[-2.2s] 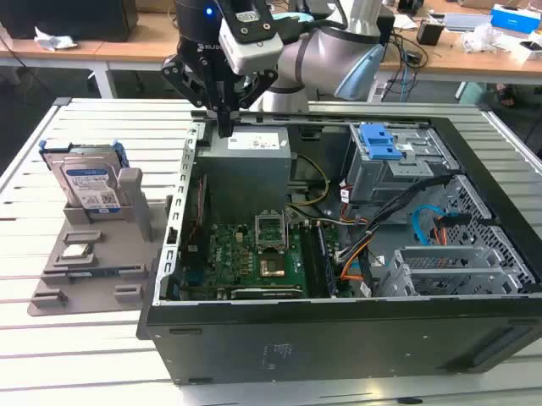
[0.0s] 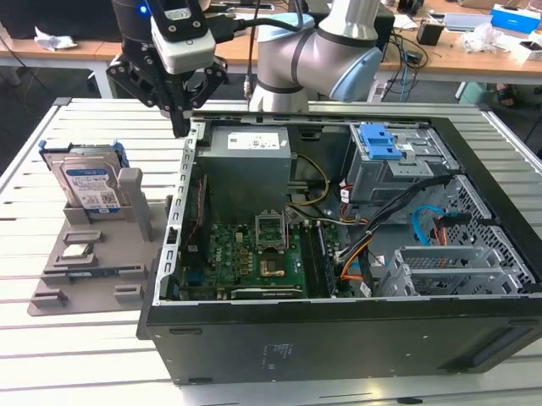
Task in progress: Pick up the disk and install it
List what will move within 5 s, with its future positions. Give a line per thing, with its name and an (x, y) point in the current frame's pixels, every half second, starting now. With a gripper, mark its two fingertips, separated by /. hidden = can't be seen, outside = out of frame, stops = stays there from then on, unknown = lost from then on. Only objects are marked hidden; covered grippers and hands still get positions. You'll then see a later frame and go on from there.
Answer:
gripper: (178, 136)/(185, 135) (171, 136)/(178, 136) (165, 137)/(171, 136) (158, 137)/(165, 136) (152, 137)/(160, 136) (147, 137)/(154, 136) (141, 137)/(148, 136) (136, 137)/(143, 136) (130, 137)/(137, 136) (125, 137)/(132, 136) (120, 137)/(126, 136)

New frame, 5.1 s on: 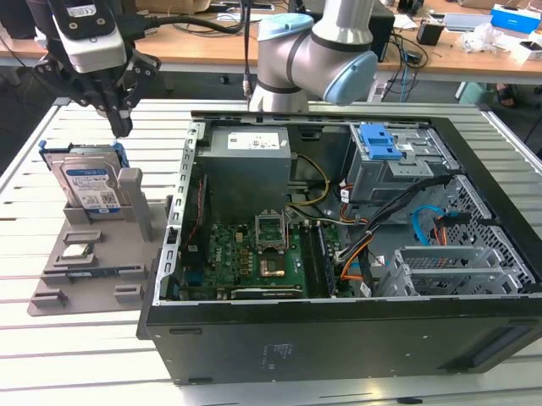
gripper: (119, 137)/(125, 136) (112, 137)/(119, 136) (106, 137)/(113, 136) (99, 137)/(106, 136) (93, 137)/(100, 136) (87, 137)/(94, 136) (83, 137)/(90, 136) (78, 137)/(85, 136) (73, 137)/(80, 136) (69, 137)/(76, 136) (65, 137)/(72, 136)

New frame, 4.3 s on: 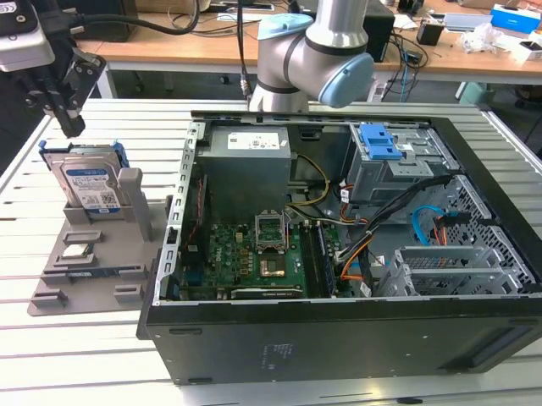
gripper: (70, 137)/(77, 136) (66, 137)/(73, 136) (63, 137)/(69, 136) (58, 137)/(65, 135) (50, 137)/(57, 135) (40, 137)/(47, 135) (35, 137)/(41, 135) (30, 137)/(36, 135) (25, 137)/(31, 135) stops

